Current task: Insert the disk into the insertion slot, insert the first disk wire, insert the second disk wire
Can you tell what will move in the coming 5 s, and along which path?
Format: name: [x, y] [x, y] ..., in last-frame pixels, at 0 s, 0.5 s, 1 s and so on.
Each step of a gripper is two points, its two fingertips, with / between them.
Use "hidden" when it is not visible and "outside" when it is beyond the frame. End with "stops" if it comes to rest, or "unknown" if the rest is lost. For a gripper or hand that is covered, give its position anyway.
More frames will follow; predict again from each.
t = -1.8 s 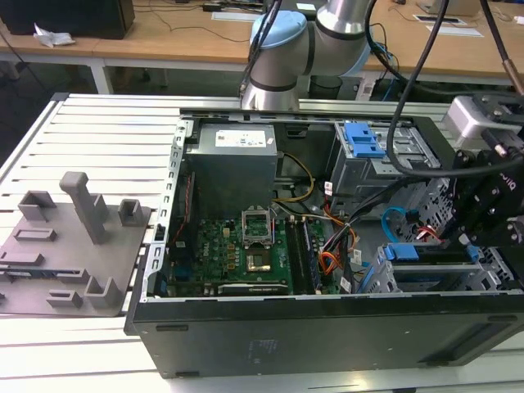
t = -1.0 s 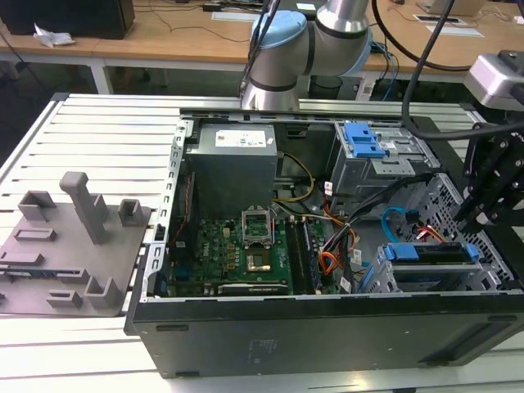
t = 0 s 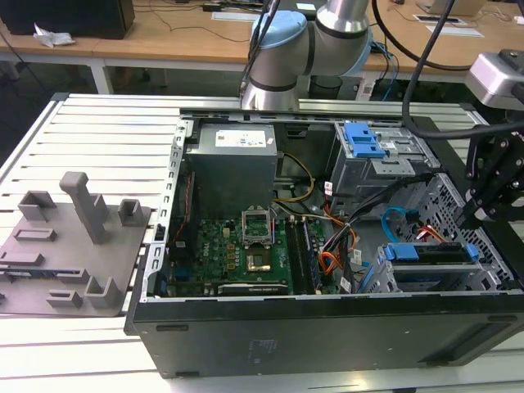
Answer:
gripper: [466, 217]/[468, 222] [467, 219]/[468, 219] [467, 218]/[467, 218] [465, 215]/[465, 215] [462, 215]/[462, 216] [449, 216]/[449, 216] [437, 216]/[437, 216] [420, 217]/[420, 217] stops

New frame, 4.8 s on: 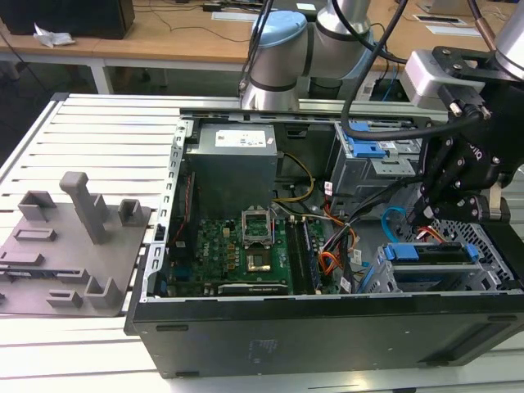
gripper: [420, 217]/[420, 217] [417, 210]/[422, 224] [416, 207]/[424, 226] [415, 208]/[424, 227] [414, 209]/[425, 227] [413, 207]/[424, 226] [406, 194]/[416, 211] [400, 183]/[410, 199] [399, 181]/[408, 197] [396, 181]/[406, 197] [393, 183]/[402, 199]

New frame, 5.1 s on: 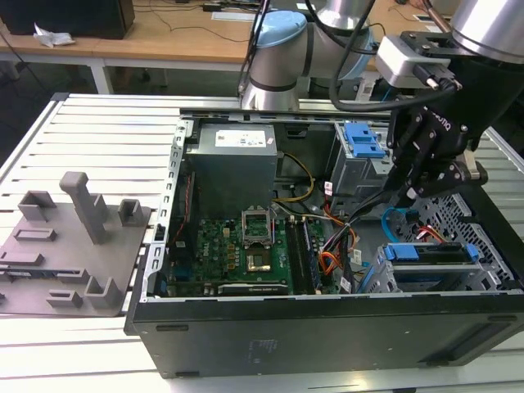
gripper: [394, 187]/[404, 202] [398, 190]/[409, 206] [403, 194]/[414, 210] [405, 197]/[415, 214] [404, 204]/[414, 221] [404, 205]/[414, 221] [407, 210]/[411, 216] [406, 210]/[411, 217] [407, 211]/[414, 222] [408, 213]/[414, 224] [410, 216]/[412, 220]

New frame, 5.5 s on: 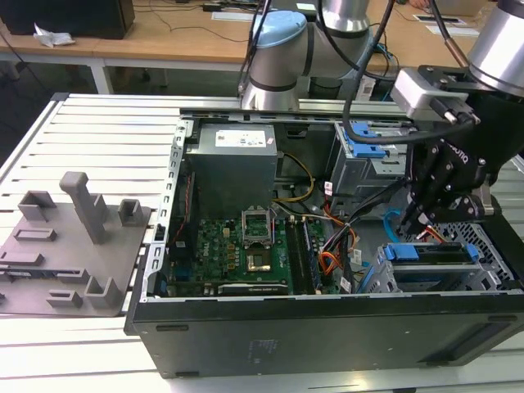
blue SATA data cable: [396, 221] [397, 222] [399, 223] [403, 224] [407, 224] [410, 225] stops
gripper: [412, 221]/[415, 225] [412, 223]/[414, 227] [412, 223]/[414, 227] [424, 226]/[426, 230] [429, 231]/[431, 235] [433, 232]/[435, 237] [434, 234]/[436, 238] stops

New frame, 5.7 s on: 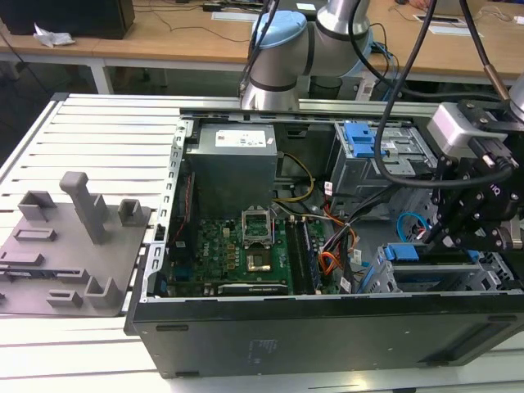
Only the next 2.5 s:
gripper: [436, 239]/[438, 243] [435, 239]/[438, 244] [440, 228]/[446, 238] [452, 214]/[452, 214] [447, 214]/[447, 214] [446, 213]/[446, 214]

